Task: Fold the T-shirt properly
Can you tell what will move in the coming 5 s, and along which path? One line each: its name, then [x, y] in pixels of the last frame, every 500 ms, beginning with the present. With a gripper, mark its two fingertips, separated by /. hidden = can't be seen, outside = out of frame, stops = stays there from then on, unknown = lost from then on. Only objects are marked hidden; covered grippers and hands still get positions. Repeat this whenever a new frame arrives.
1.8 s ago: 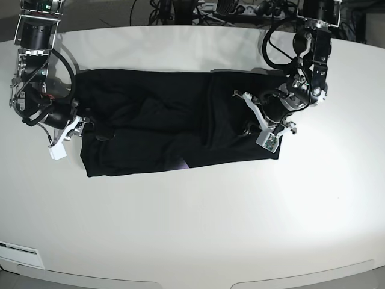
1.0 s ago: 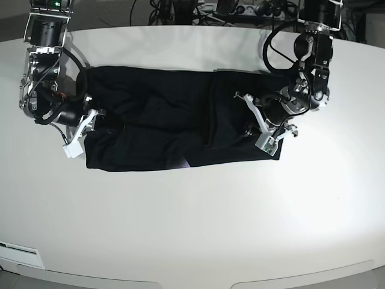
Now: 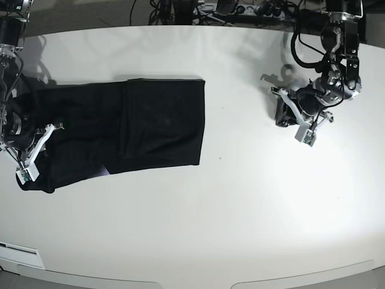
black printed T-shirt: [107, 129] [144, 129] [196, 120] [195, 119] [193, 121] [192, 126] [198, 129] [201, 131] [205, 130] [209, 125] [219, 121]
robot's left gripper: [275, 125]/[275, 125] [273, 120]/[273, 120] [273, 121]/[273, 120] [259, 133]/[258, 133] [229, 105]/[228, 105] [219, 113]/[219, 113] [213, 113]/[213, 113] [213, 113]/[213, 113] [225, 126]/[209, 107] [298, 177]/[276, 164] [307, 170]/[286, 158]
robot's right gripper: [56, 154]/[53, 155] [114, 155]/[111, 155] [165, 147]/[163, 149] [163, 143]/[161, 145] [163, 141]/[161, 142] [175, 137]/[173, 140] [198, 155]/[196, 158] [216, 150]/[214, 153] [221, 155]/[219, 158] [242, 138]/[240, 140] [293, 101]/[280, 129]

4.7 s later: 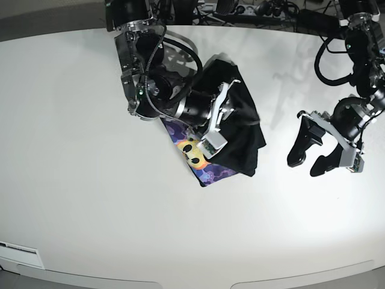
black printed T-shirt: [211, 123] [224, 120] [225, 120] [226, 119] [226, 119] [226, 119] [226, 119] [227, 119] [226, 118] [222, 117] [226, 112]
robot's left gripper: [309, 175]/[287, 163] [306, 165]/[285, 154] [293, 152]/[292, 151] [293, 152]/[293, 151] [293, 153]/[293, 152] [293, 153]/[293, 152] [283, 149]/[283, 149] [242, 116]/[242, 115] [209, 92]/[209, 91] [253, 122]/[252, 122] [249, 168]/[249, 168]
robot's right gripper: [259, 119]/[252, 128] [306, 96]/[295, 130] [258, 137]/[257, 138] [247, 87]/[247, 88] [260, 102]/[260, 103] [234, 95]/[233, 95] [259, 70]/[258, 71] [240, 160]/[239, 161] [228, 171]/[227, 171] [187, 122]/[187, 123] [189, 69]/[189, 69]

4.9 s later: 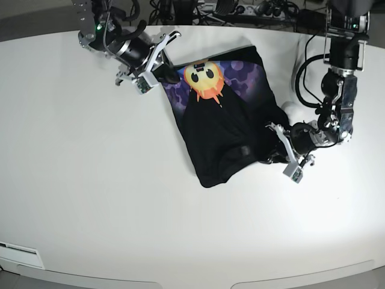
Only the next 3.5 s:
robot's left gripper: [257, 161]/[257, 160] [237, 182]/[237, 181] [254, 158]/[254, 157] [245, 51]/[245, 50] [267, 16]/[267, 16] outside [270, 5]/[270, 5] [241, 9]/[241, 9]
robot's right gripper: [182, 72]/[181, 73] [197, 77]/[197, 77] [170, 97]/[169, 98] [146, 50]/[145, 50] [116, 20]/[115, 20] outside outside [124, 3]/[123, 3]

